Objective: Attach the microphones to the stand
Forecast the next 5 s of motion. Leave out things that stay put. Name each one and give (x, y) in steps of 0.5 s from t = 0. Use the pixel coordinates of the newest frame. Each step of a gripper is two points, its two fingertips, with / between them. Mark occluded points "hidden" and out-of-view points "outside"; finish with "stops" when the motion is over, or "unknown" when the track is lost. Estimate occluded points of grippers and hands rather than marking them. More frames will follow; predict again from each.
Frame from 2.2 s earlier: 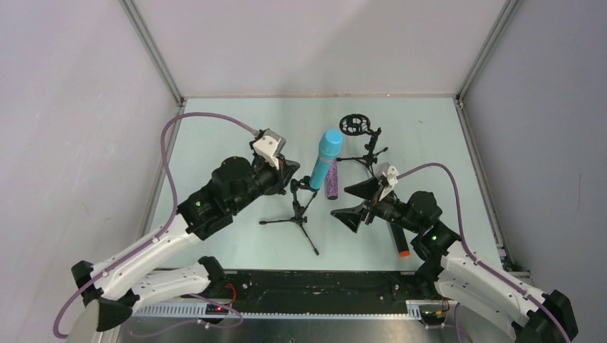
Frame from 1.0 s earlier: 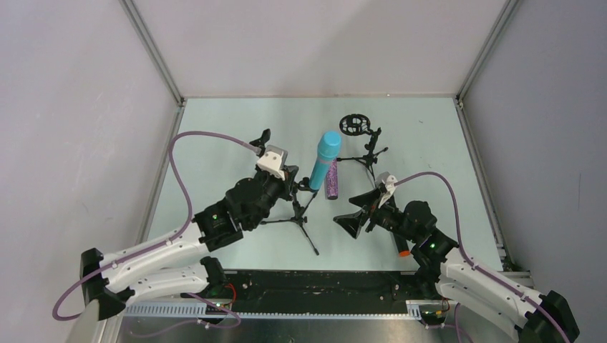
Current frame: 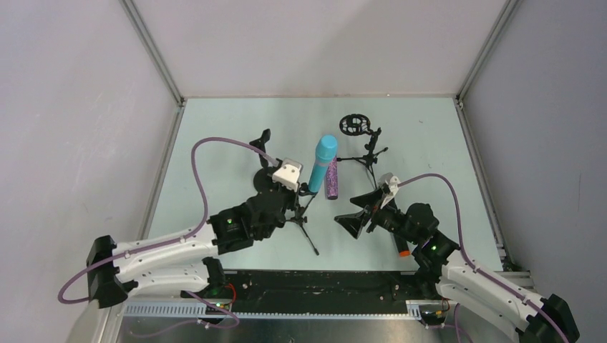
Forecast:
blue microphone: (322, 162) (323, 165) (322, 165) (322, 165) (322, 165) (322, 165) (322, 165) (323, 163) (314, 158) (277, 152) (229, 156)
black tripod stand with clip: (300, 213) (300, 215) (300, 215) (300, 215) (300, 215) (300, 215) (300, 215) (299, 213) (294, 208) (282, 198) (259, 196)
robot's left gripper: (297, 177)/(297, 178) (290, 198)/(290, 199) (276, 190)/(286, 194) (257, 182)/(285, 195) (277, 191)/(299, 212) (289, 195)/(308, 216) (296, 194)/(310, 210) (302, 198)/(309, 206) (296, 193)/(304, 201) (278, 185)/(288, 192) (250, 184)/(261, 190)

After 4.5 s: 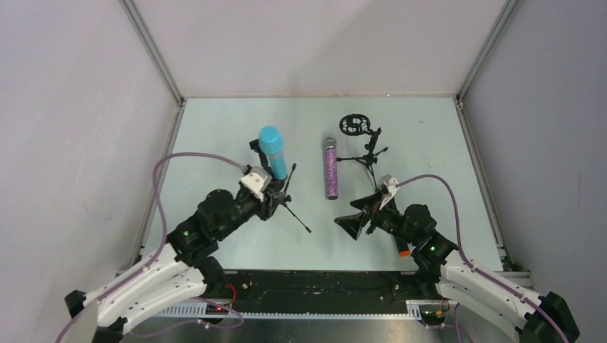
blue microphone: (273, 152) (224, 156) (204, 159) (204, 155) (204, 137) (194, 122) (194, 90) (200, 64) (208, 70) (213, 70) (220, 72)
black tripod stand with clip: (281, 197) (256, 196) (239, 199) (227, 198) (221, 185) (215, 171) (214, 147) (218, 125) (224, 133) (228, 135) (232, 138)
robot's left gripper: (276, 184)/(285, 191) (248, 185)/(259, 191) (225, 192)/(237, 194) (219, 190)/(232, 190) (215, 176)/(227, 174) (206, 167)/(217, 164) (209, 136)/(220, 133) (213, 114)/(224, 111) (222, 122)/(232, 119) (225, 121)/(235, 119) (220, 119)/(241, 112)

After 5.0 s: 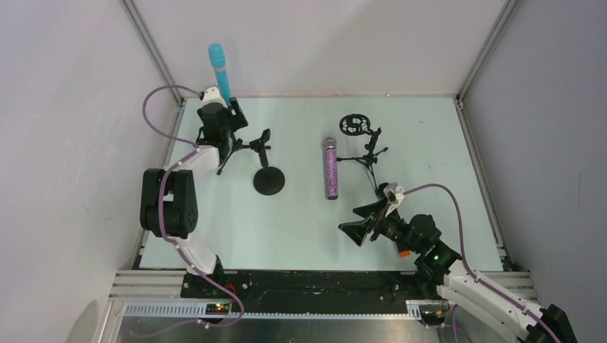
robot's left gripper: (220, 119)/(241, 112) (216, 120)/(239, 109) (208, 131)/(230, 119) (231, 152)/(249, 147) (238, 157)/(256, 153) (231, 130)/(252, 127) (248, 131)/(273, 132) (250, 133)/(276, 137) (253, 136)/(278, 141) (258, 141)/(267, 143) (261, 145)/(270, 148)

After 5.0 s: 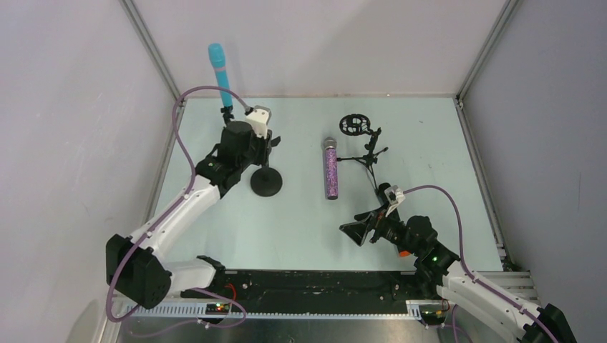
black round-base stand: (267, 170) (276, 176) (296, 194) (288, 196) (271, 182) (262, 169) stops
robot's left gripper: (261, 145)/(270, 148) (265, 152)/(275, 156) (286, 167)/(293, 174) (283, 168)/(291, 176) (263, 150)/(273, 154) (253, 142)/(263, 144) (241, 135)/(267, 139) (232, 138)/(261, 145) (259, 182)/(279, 189) (266, 202)/(283, 209) (266, 191)/(281, 204)
robot's right gripper: (340, 226)/(354, 217) (340, 225)/(354, 216) (341, 222)/(355, 213) (341, 222)/(356, 213) (342, 221)/(357, 212) (343, 222)/(358, 213) (343, 221)/(359, 213) (343, 208)/(360, 198) (353, 161)/(376, 150) (371, 142)/(395, 139) (362, 151)/(384, 149)

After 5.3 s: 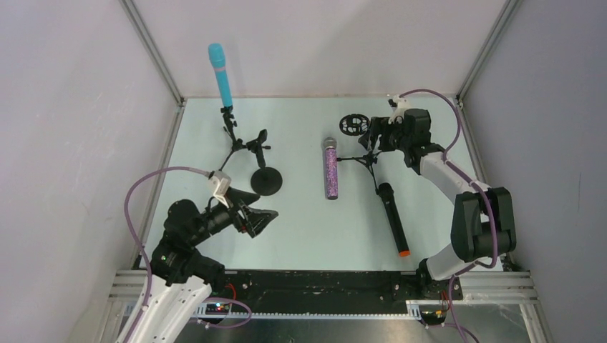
black tripod stand with ring shock mount: (364, 143) (365, 141) (362, 137) (368, 126) (365, 119) (344, 144) (317, 180) (307, 197) (307, 204) (307, 208) (308, 210)
robot's right gripper: (360, 140)/(379, 138) (362, 137)/(370, 136) (360, 129)/(368, 127) (368, 116)/(378, 113) (368, 105)/(378, 101) (352, 131)/(359, 123) (314, 168)/(317, 159) (299, 186)/(300, 176) (301, 191)/(303, 181) (304, 200)/(307, 187) (303, 202)/(309, 179)

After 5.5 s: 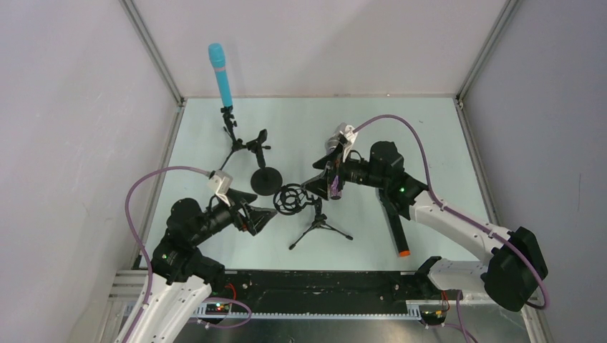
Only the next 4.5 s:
purple glitter microphone: (334, 168) (334, 168) (334, 168) (335, 168) (339, 168) (339, 168) (346, 168) (354, 146) (365, 144) (371, 151)
robot's right gripper: (302, 184)/(313, 165) (317, 148)/(339, 143) (321, 161)/(345, 160) (324, 159)/(345, 157) (333, 164)/(345, 163) (334, 164)/(344, 163) (340, 163)/(351, 162) (347, 139)/(358, 138) (355, 134)/(366, 131) (362, 149)/(372, 141)

